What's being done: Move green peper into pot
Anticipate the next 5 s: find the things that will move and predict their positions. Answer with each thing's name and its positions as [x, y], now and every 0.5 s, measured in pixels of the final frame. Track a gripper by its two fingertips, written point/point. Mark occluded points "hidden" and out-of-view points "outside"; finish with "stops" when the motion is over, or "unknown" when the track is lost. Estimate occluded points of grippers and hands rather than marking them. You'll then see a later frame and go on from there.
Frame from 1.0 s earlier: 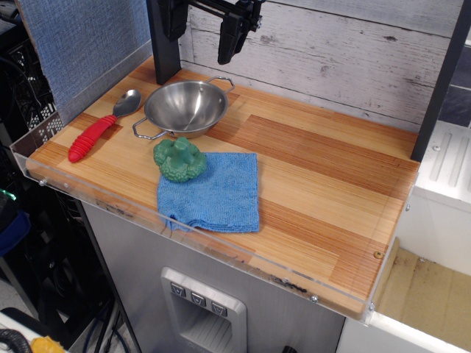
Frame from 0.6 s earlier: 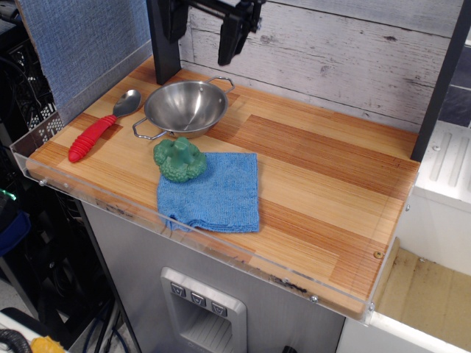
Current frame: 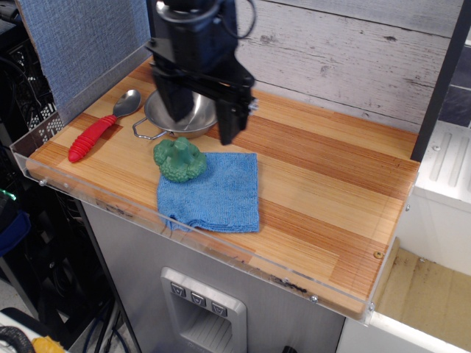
green toy broccoli: [180, 160] [180, 160] [180, 160] [184, 163] [199, 165] [198, 158] [186, 113] [176, 116] [171, 118] stops
blue cloth: [210, 192] [210, 192] [210, 192] [212, 193] [224, 199] [228, 200] stops
steel two-handled pot: [185, 109] [185, 109] [185, 109] [185, 109] [185, 109] [185, 109] [185, 109] [180, 113] [178, 117] stops
black robot gripper: [179, 120]/[227, 143] [166, 130]/[211, 153] [158, 140]/[200, 165] [167, 156]/[206, 179] [181, 157]/[203, 171] [182, 148]/[201, 161] [170, 102]/[188, 113] [160, 106]/[180, 116] [151, 106]/[182, 122] [157, 90]/[198, 108] [164, 74]/[214, 95]

